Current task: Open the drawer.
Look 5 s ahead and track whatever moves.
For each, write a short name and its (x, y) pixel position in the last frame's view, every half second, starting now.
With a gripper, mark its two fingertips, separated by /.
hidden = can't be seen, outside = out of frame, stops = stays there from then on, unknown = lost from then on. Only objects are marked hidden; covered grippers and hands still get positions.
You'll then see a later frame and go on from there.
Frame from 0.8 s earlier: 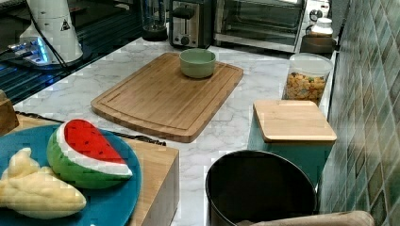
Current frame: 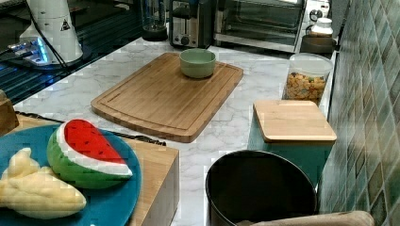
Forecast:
wooden drawer with black handle: (66, 172) (66, 172) (66, 172) (66, 172) (66, 172) (66, 172) (66, 172) (66, 172) (66, 172) (69, 166) (74, 157)
black robot gripper: outside outside (170, 60)/(188, 49) (141, 77)/(164, 64) (112, 95)/(140, 79) (101, 109)/(129, 91) (101, 130)/(126, 109) (94, 132)/(123, 116) (87, 135)/(121, 124) (92, 139)/(125, 129) (102, 131)/(133, 121)

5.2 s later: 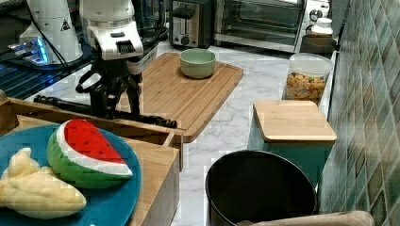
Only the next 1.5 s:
wooden drawer with black handle: (76, 154) (99, 125) (112, 107) (112, 107)
black robot gripper: (106, 127)/(136, 119) (131, 100)/(152, 93) (145, 84)/(162, 78) (143, 85)/(162, 78)

